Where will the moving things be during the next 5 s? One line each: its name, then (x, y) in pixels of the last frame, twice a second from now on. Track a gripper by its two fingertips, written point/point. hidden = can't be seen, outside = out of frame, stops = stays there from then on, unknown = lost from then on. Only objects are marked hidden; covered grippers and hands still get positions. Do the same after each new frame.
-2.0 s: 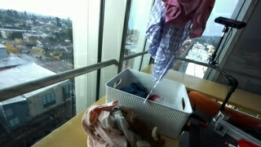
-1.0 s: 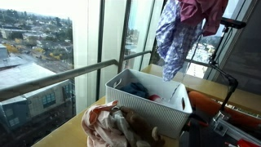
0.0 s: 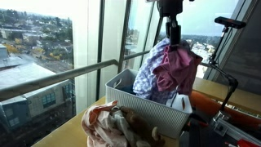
purple patterned garment: (159, 74) (158, 83) (157, 88) (158, 91) (158, 94) (158, 95) (158, 95) hidden hidden hidden hidden
magenta garment: (177, 69) (174, 88) (172, 96) (172, 99) (171, 102) stops
grey cloth: (124, 128) (124, 128) (124, 128) (124, 128) (124, 128) (124, 128) (124, 128) (124, 129) (124, 130) (123, 132) (123, 121)
brown plush animal: (141, 128) (141, 128) (141, 128) (141, 128) (141, 128) (141, 128) (141, 128) (141, 129) (142, 131) (143, 133) (141, 132)
gripper: (173, 51)/(174, 52) (168, 80)/(169, 82) (168, 78)/(169, 81) (165, 92)/(166, 97) (157, 82)/(158, 94) (143, 81)/(141, 93) (121, 103)/(115, 124) (115, 110)/(110, 134) (115, 118)/(111, 140) (114, 128)/(111, 145) (111, 131)/(109, 137)

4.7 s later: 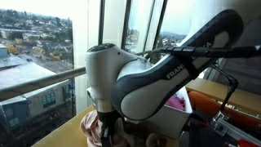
pale pink garment: (102, 132) (101, 118) (99, 104) (106, 79) (127, 48) (140, 42) (144, 48) (142, 63) (141, 79) (138, 90) (136, 91)
grey cloth: (123, 133) (122, 115) (122, 98) (126, 68) (146, 36) (159, 30) (164, 40) (163, 60) (163, 79) (162, 94) (160, 94)
brown plush animal: (144, 133) (140, 131) (136, 128) (131, 128) stops
gripper: (114, 130)/(111, 144) (108, 128)/(107, 131) (106, 106)/(106, 106) (116, 58)/(116, 58) (138, 24)/(138, 24) (150, 18)/(150, 18) (154, 31)/(154, 31) (155, 53)/(155, 53) (155, 83)/(155, 83) (150, 103)/(150, 103) (146, 102)/(146, 102)

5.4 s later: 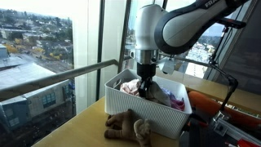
brown plush animal: (129, 128) (129, 128) (129, 128) (129, 128) (129, 129) (129, 130) (129, 132) (130, 134) (130, 135) (124, 125) (122, 94)
gripper: (146, 99)/(144, 102) (145, 69)/(141, 76) (130, 70)/(125, 82) (126, 101)/(121, 121) (130, 112)/(126, 133) (132, 120)/(130, 141) (136, 128)/outside (138, 135)/(138, 145) (138, 139)/(138, 141) (131, 126)/(131, 128) (130, 93)/(130, 94)

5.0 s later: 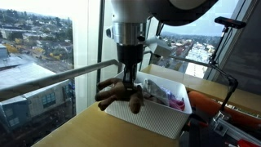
grey cloth: (156, 92) (156, 92) (156, 93) (153, 95) (149, 98) stops
brown plush animal: (122, 94) (137, 67) (146, 72) (151, 84) (151, 94) (149, 91) stops
gripper: (130, 93)/(130, 94) (142, 66)/(142, 67) (151, 69)/(150, 70) (157, 83)/(157, 84) (157, 99)/(157, 101) (150, 85)/(148, 93) (131, 65)/(126, 77) (102, 96)/(94, 120) (82, 128)/outside outside outside

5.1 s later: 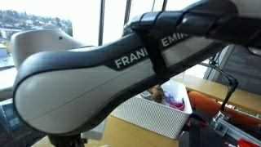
pale pink garment: hidden hidden (134, 94) (134, 94) (134, 93) (133, 93) (133, 92) (132, 92) (129, 92) stops
white towel: hidden hidden (121, 89) (130, 87) (147, 82) (163, 78) (163, 89) (160, 95) (159, 91) stops
gripper: outside (101, 127)/(100, 129) (124, 86)/(123, 88) (146, 61)/(145, 62) (170, 50)/(169, 51) (173, 68)/(172, 70) (170, 110)/(169, 112) (168, 109)/(166, 117) (162, 78)/(158, 89) (150, 67)/(145, 76) (147, 69)/(142, 78)

